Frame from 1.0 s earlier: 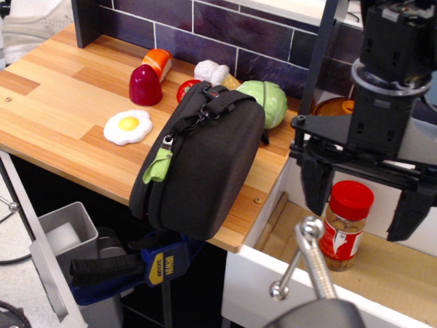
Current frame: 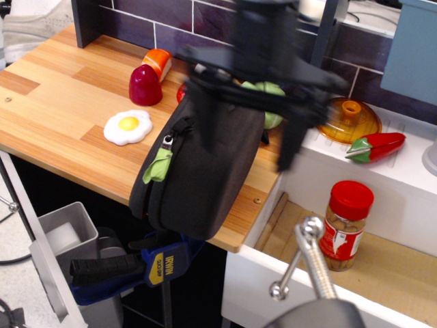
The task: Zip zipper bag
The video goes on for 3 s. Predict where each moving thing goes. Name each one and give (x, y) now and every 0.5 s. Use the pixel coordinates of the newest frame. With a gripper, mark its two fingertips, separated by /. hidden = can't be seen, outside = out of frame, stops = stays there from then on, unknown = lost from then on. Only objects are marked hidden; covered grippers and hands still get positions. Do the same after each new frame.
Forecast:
green zipper pull tab: (158, 164) (158, 164) (158, 164) (155, 166) (151, 167) (138, 209) (124, 250)
black gripper: (209, 150)/(283, 169) (161, 133)/(221, 156) (135, 156)/(187, 186) (138, 165)/(172, 184) (141, 174)/(156, 183) (126, 217)/(141, 226) (111, 260)/(126, 269)

